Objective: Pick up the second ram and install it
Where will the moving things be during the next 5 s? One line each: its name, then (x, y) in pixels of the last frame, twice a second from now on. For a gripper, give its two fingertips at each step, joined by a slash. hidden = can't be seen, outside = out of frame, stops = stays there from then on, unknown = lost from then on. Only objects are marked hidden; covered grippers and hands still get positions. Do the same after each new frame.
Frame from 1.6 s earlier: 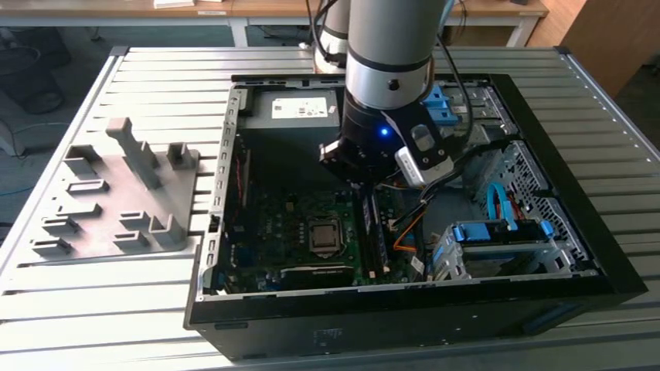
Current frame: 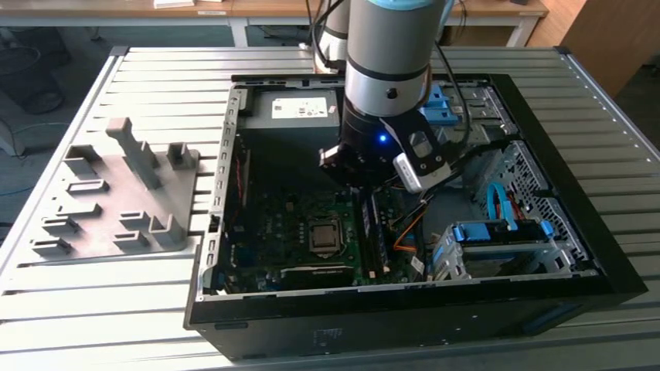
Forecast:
RAM stick: (364, 213) (364, 216) (364, 219) (364, 222) (364, 225) (366, 229) (366, 232) stops
robot gripper: (359, 204)/(368, 204) (359, 207)/(368, 207) (359, 210)/(368, 210) (359, 213)/(368, 213) (359, 216)/(368, 216) (360, 222)/(370, 222) (361, 225)/(370, 225) stops

